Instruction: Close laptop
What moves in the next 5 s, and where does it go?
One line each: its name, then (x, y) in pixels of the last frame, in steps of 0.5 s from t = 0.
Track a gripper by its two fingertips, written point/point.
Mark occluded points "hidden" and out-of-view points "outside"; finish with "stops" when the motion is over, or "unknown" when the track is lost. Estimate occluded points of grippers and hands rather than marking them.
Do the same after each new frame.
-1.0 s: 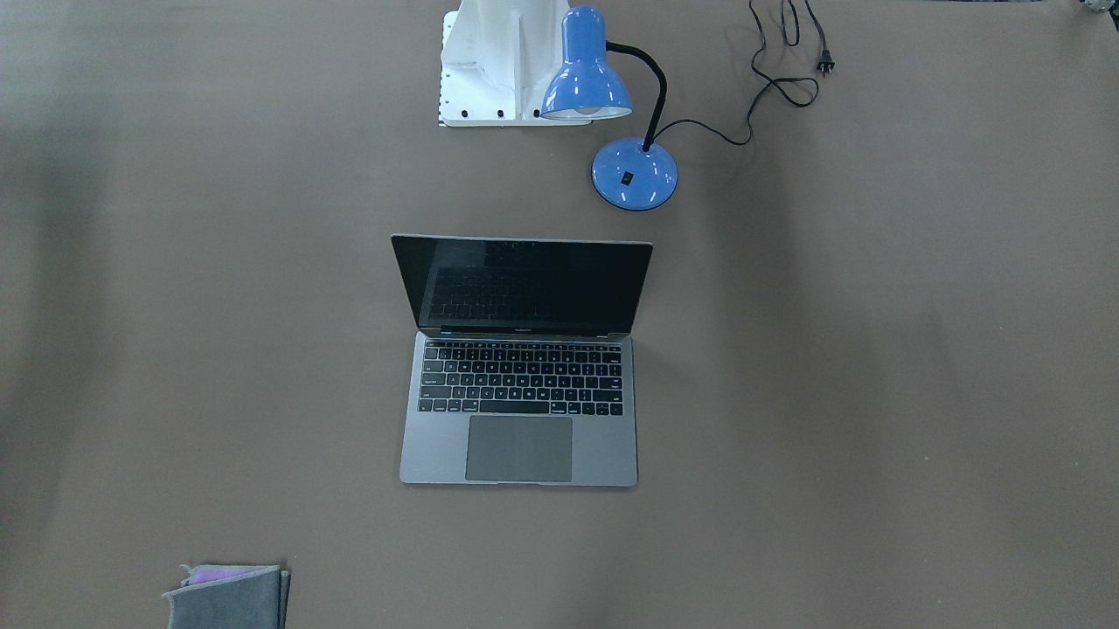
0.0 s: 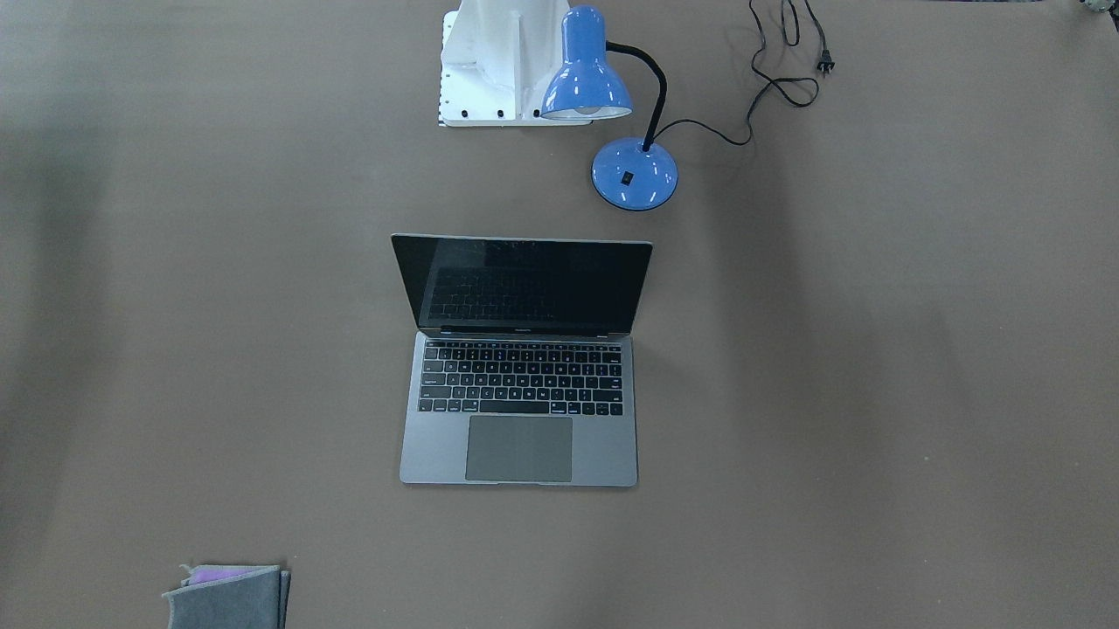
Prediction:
grey laptop: (521, 358) (521, 358) (521, 358) (521, 358) (521, 358) (521, 358) (521, 358) (521, 358) (521, 359) (521, 369) (520, 391)
robot's left gripper: outside outside outside outside outside/(1082, 119) (960, 147)/(899, 141) (739, 157)/(722, 156) (640, 186)/(640, 186) (622, 224)/(622, 224) (616, 257)/(616, 257) (628, 309)/(628, 309)
robot's right gripper: outside outside outside outside (6, 216)/outside (191, 181)/(126, 188) (314, 161)/(305, 162) (380, 178)/(380, 178) (407, 217)/(407, 217) (410, 260)/(410, 260) (415, 316)/(415, 316)

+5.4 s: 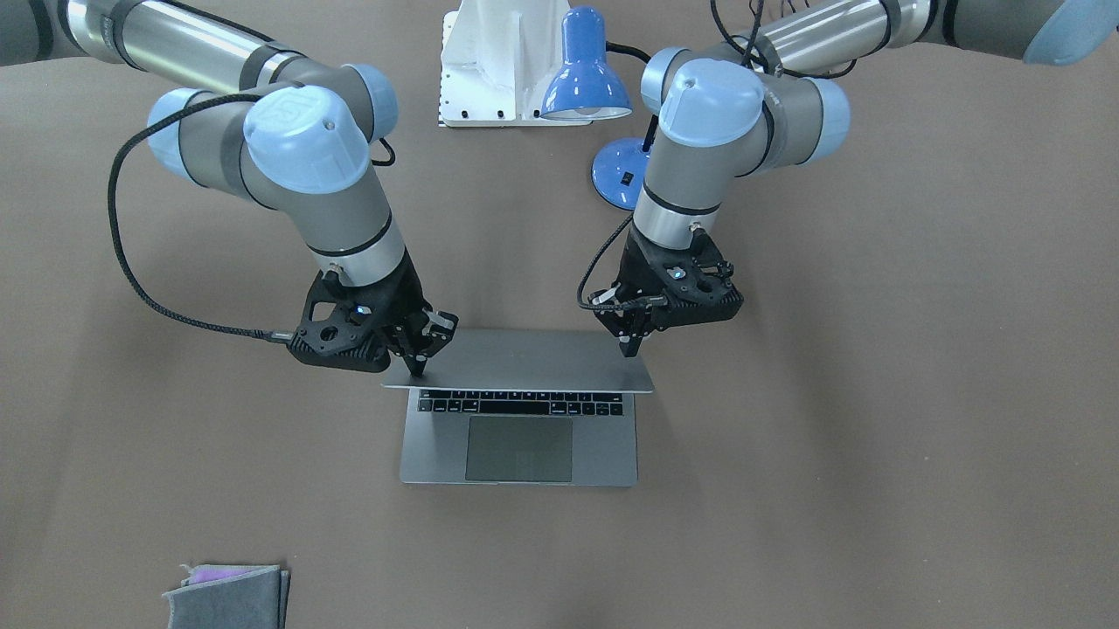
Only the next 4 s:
robot's left gripper: (625, 356)/(625, 356) (612, 413)/(612, 413) (604, 430)/(604, 430) (663, 380)/(663, 380) (862, 265)/(862, 265) outside/(1085, 178) outside outside outside
robot's right gripper: (419, 365)/(419, 365) (430, 413)/(430, 413) (437, 421)/(437, 421) (333, 387)/(333, 387) (52, 299)/(52, 299) outside outside outside outside

